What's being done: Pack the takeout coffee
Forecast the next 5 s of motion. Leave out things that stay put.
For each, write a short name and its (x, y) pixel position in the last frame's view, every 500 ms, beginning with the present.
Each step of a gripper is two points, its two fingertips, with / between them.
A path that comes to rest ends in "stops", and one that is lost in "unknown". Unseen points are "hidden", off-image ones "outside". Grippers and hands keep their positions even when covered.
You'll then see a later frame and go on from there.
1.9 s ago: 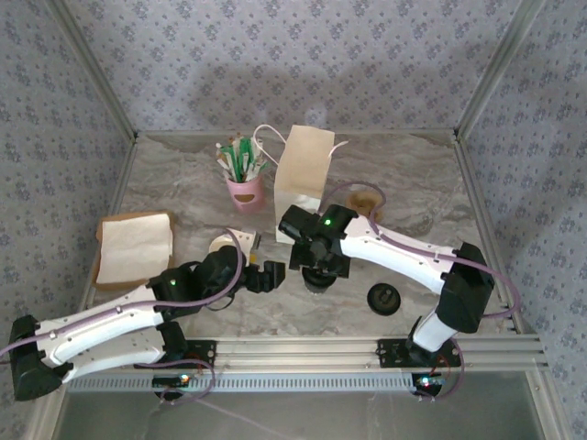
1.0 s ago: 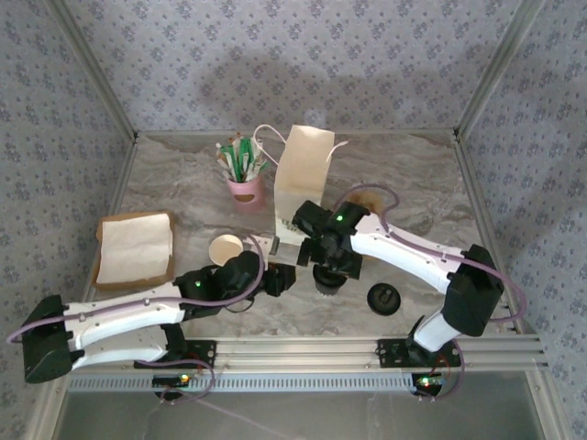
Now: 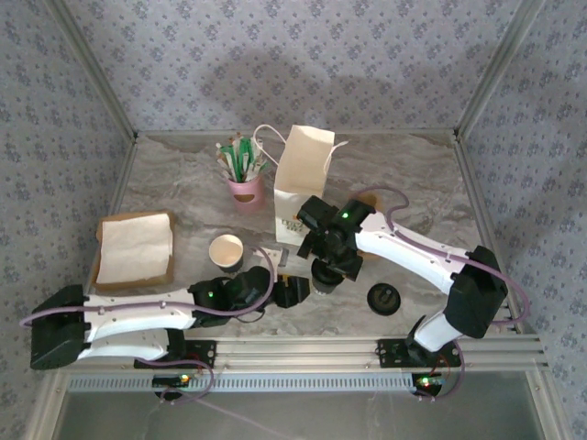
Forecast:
robot's left gripper: (294, 279)/(309, 281) (299, 279)/(319, 282) (303, 278)/(322, 281) (304, 278)/(324, 280) (305, 278)/(325, 280) (307, 277)/(327, 279) (314, 272)/(334, 274) (299, 275)/(320, 278) (315, 261)/(332, 264) (324, 267)/(337, 271) (324, 265)/(336, 268)
robot's right gripper: (310, 258)/(343, 273) (309, 258)/(341, 274) (309, 259)/(342, 275) (313, 261)/(346, 277) (318, 260)/(349, 277) (320, 258)/(349, 276) (324, 251)/(356, 272) (357, 253)/(376, 264) (361, 268)/(361, 269) (351, 268)/(352, 268) (353, 268)/(354, 268)

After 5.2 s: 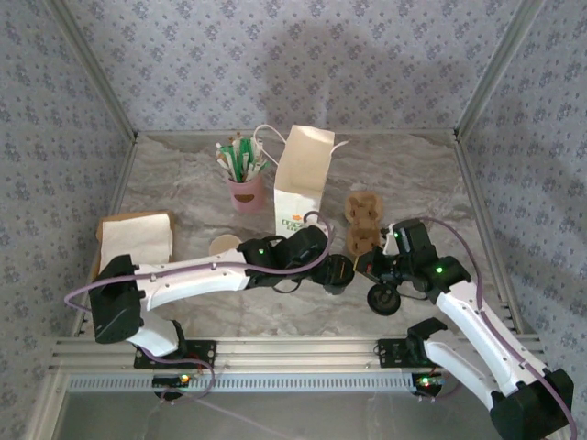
robot's right gripper: (355, 267)/(355, 268) (353, 269)/(354, 269) (351, 264)/(352, 265) (349, 263)/(350, 263) (348, 261)/(348, 261) (350, 267)/(350, 268) (349, 271)/(350, 272) (348, 272)/(348, 272) (346, 270)/(347, 270) (351, 251)/(352, 252) (345, 255)/(345, 256)

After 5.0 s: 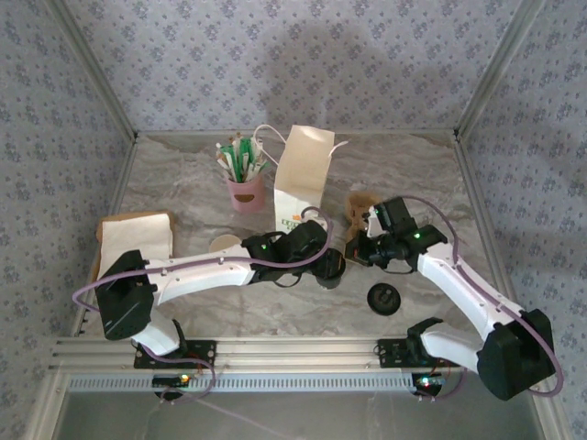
black lidded coffee cup: (329, 269) (328, 269) (328, 269) (327, 269) (325, 269) (325, 269) (325, 269) (325, 269) (324, 270) (316, 278) (305, 289)
robot's left gripper: (325, 258)/(336, 260) (325, 258)/(337, 261) (314, 252)/(326, 254) (312, 259)/(323, 261) (311, 259)/(323, 261) (310, 259)/(322, 261) (302, 257)/(319, 259) (272, 241)/(304, 244) (265, 246)/(298, 249) stops
robot's right gripper: (345, 256)/(345, 256) (347, 259)/(348, 259) (336, 258)/(337, 258) (335, 262)/(335, 262) (331, 266)/(331, 267) (330, 265)/(331, 265) (330, 259)/(337, 261) (336, 246)/(360, 252) (321, 249)/(340, 252) (306, 264)/(324, 266) (300, 274)/(322, 275)

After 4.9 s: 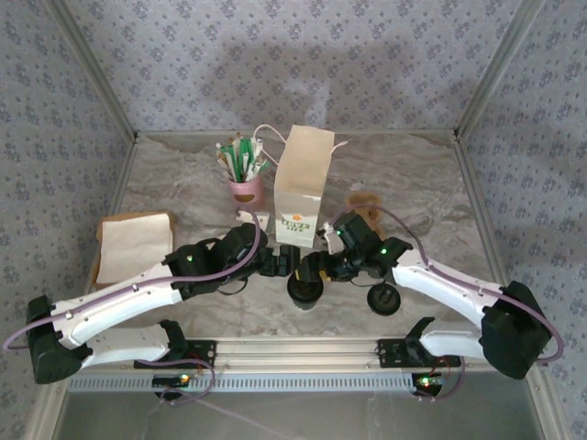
brown pulp cup carrier: (364, 224) (364, 224) (364, 224) (364, 224) (364, 224) (364, 224) (364, 224) (364, 224) (366, 223) (370, 220) (375, 217)
robot's left gripper: (263, 249)/(295, 252) (257, 238)/(290, 243) (269, 241)/(301, 248) (269, 239)/(299, 244) (272, 244)/(300, 250) (272, 245)/(300, 251) (272, 245)/(299, 252) (271, 246)/(299, 253) (271, 246)/(299, 253) (270, 245)/(298, 252) (247, 218)/(281, 223)
robot's right gripper: (298, 275)/(317, 275) (326, 255)/(355, 257) (350, 231)/(379, 239) (361, 220)/(380, 223) (357, 215)/(373, 216) (358, 221)/(372, 221) (357, 224)/(372, 224) (358, 224)/(370, 224) (359, 223)/(370, 223) (360, 220)/(371, 220) (370, 216)/(381, 218)

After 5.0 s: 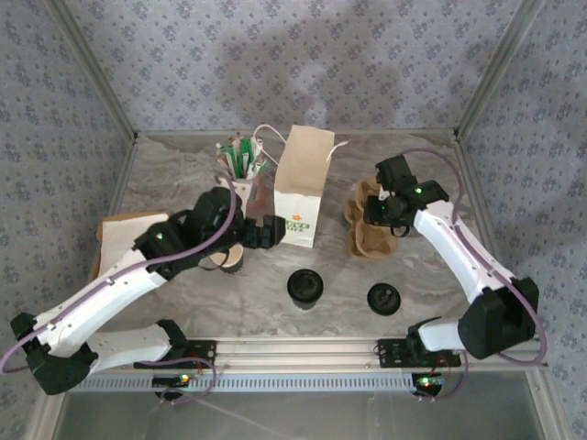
white paper bag: (302, 186) (302, 186) (302, 186) (310, 188) (314, 189) (314, 190) (313, 190) (312, 192) (313, 198) stops
brown pulp cup carrier: (375, 217) (380, 218) (382, 219) (384, 219) (385, 219) (386, 219) (386, 219) (388, 218) (391, 214) (393, 211) (394, 211)
robot's left gripper: (246, 217)/(280, 222) (258, 187)/(280, 187) (271, 186)/(287, 186) (290, 192)/(304, 191) (296, 201)/(313, 201) (284, 180)/(305, 180) (288, 182)/(292, 182) (295, 186)/(295, 186) (298, 199)/(298, 199) (286, 200)/(303, 200) (281, 194)/(294, 194)
robot's right gripper: (370, 216)/(382, 218) (375, 218)/(386, 220) (377, 219)/(388, 221) (377, 219)/(388, 221) (379, 220)/(390, 222) (380, 219)/(391, 221) (380, 219)/(391, 221) (380, 219)/(391, 221) (385, 216)/(395, 217) (388, 211)/(398, 213) (389, 212)/(399, 213)

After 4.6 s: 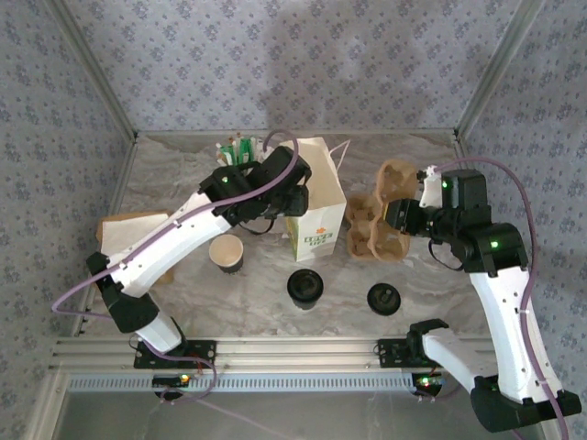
white paper bag: (314, 199) (311, 199) (311, 201) (321, 210) (327, 215) (331, 217) stops
brown pulp cup carrier: (393, 210) (394, 211) (395, 212) (395, 214) (401, 207) (400, 187) (373, 170) (350, 170) (336, 179) (333, 186) (332, 193)
robot's left gripper: (283, 198)/(300, 198) (283, 195)/(294, 195) (291, 198)/(293, 198) (297, 204)/(299, 204) (298, 216)/(314, 216) (322, 224)/(339, 224) (287, 218)/(323, 218) (252, 209)/(288, 210) (246, 206)/(282, 205) (252, 208)/(288, 208) (255, 208)/(290, 208)
robot's right gripper: (388, 211)/(398, 213) (389, 212)/(399, 214) (390, 214)/(400, 215) (390, 215)/(400, 216) (396, 211)/(406, 213) (399, 190)/(409, 191) (376, 167)/(384, 169) (335, 164)/(343, 164) (328, 176)/(338, 176) (327, 186)/(338, 185) (327, 192)/(338, 190)

